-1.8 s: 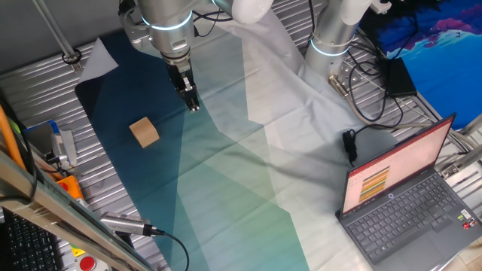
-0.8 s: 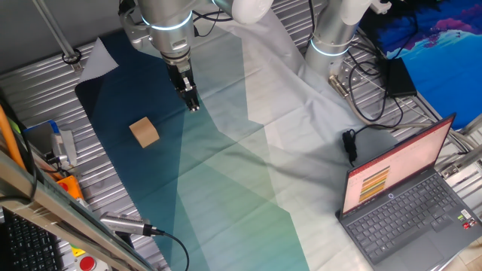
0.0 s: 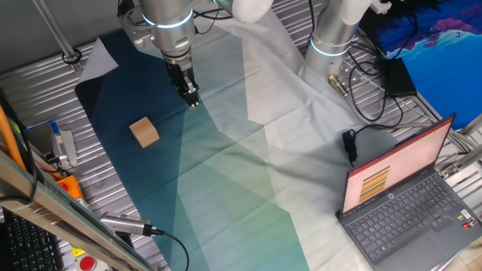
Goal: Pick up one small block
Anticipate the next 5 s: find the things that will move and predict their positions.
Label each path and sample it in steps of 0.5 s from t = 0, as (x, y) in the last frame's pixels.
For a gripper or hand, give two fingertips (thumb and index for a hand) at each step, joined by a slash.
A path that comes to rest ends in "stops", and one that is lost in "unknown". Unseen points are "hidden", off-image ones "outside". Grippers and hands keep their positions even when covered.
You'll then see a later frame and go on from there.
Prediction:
gripper: (192, 108)/(181, 91) (188, 103)/(185, 98) (187, 101)/(187, 101) (187, 101)/(187, 101) (187, 101)/(187, 101) (189, 100)/(189, 100) (184, 103)/(184, 103) (172, 111)/(172, 111) (163, 109)/(163, 109) (153, 108)/(153, 108) (145, 115)/(145, 115)

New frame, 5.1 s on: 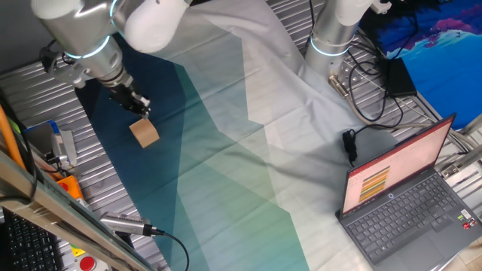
gripper: (144, 117)/(144, 116) (144, 120)/(138, 117) (144, 127)/(133, 119) (149, 133)/(129, 117) (151, 133)/(133, 120) (151, 132)/(133, 120) (151, 132)/(131, 120) (150, 133)/(134, 119) (150, 133)/(132, 120) (152, 133)/(130, 116) (155, 132)/(134, 114)

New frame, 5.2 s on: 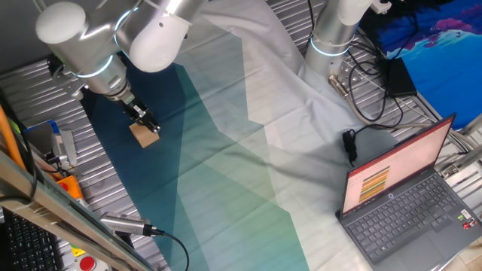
small wooden block: (144, 132) (144, 132) (144, 132) (144, 132) (144, 132) (144, 132) (144, 132) (144, 132) (144, 130) (145, 123) (146, 119)
gripper: (156, 132)/(136, 114) (155, 133)/(137, 116) (155, 133)/(139, 118) (154, 134)/(134, 116) (153, 138)/(134, 120) (152, 138)/(137, 124) (150, 137)/(139, 126) (150, 137)/(140, 126) (150, 134)/(140, 123) (152, 125)/(142, 114) (151, 125)/(140, 113)

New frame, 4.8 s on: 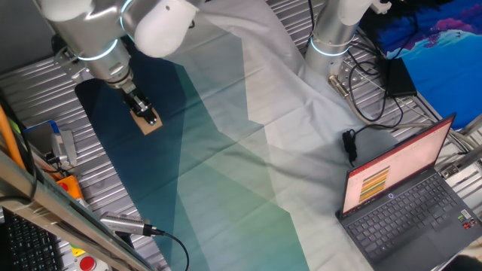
small wooden block: (146, 119) (145, 120) (144, 120) (147, 121) (156, 122) (174, 124) (181, 122) (180, 122) (180, 122) (182, 123) (199, 121)
hand on the left: outside (357, 269)/(333, 259) (361, 269)/(331, 260) (366, 269)/(332, 261) (368, 269)/(333, 261) stops
hand on the right: outside outside (444, 268)/(424, 247) (442, 268)/(420, 255) (442, 266)/(431, 256) (439, 267)/(427, 257) (437, 268)/(423, 255) (436, 267)/(421, 255) (423, 263)/(418, 251) (414, 260)/(418, 248) (416, 256)/(419, 246)
gripper: (152, 123)/(142, 112) (152, 124)/(141, 112) (151, 124)/(140, 113) (153, 122)/(140, 114) (164, 124)/(151, 116) (182, 127)/(170, 117) (186, 127)/(175, 116) (187, 126)/(176, 115) (187, 125)/(175, 116) (191, 126)/(179, 116) (207, 126)/(196, 115)

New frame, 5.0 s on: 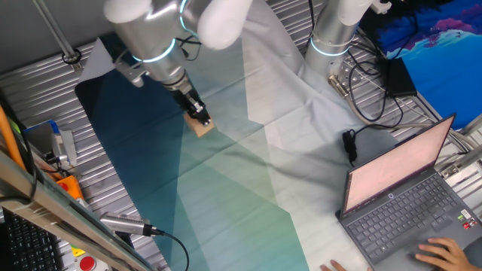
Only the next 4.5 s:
small wooden block: (199, 121) (205, 125) (206, 126) (207, 127) (207, 128) (207, 131) (207, 134) stops
hand on the right: (416, 256)/(419, 246) (433, 265)/(423, 249) (437, 266)/(426, 252) (442, 267)/(430, 254) (441, 268)/(427, 252) (438, 266)/(421, 249) (436, 266)/(419, 246) (436, 265)/(422, 242) (437, 265)/(424, 240) (439, 267)/(422, 252)
gripper: (207, 126)/(196, 115) (211, 128)/(200, 118) (214, 130)/(203, 120) (213, 132)/(202, 121) (213, 132)/(202, 121) (213, 136)/(203, 124) (214, 138)/(203, 126) stops

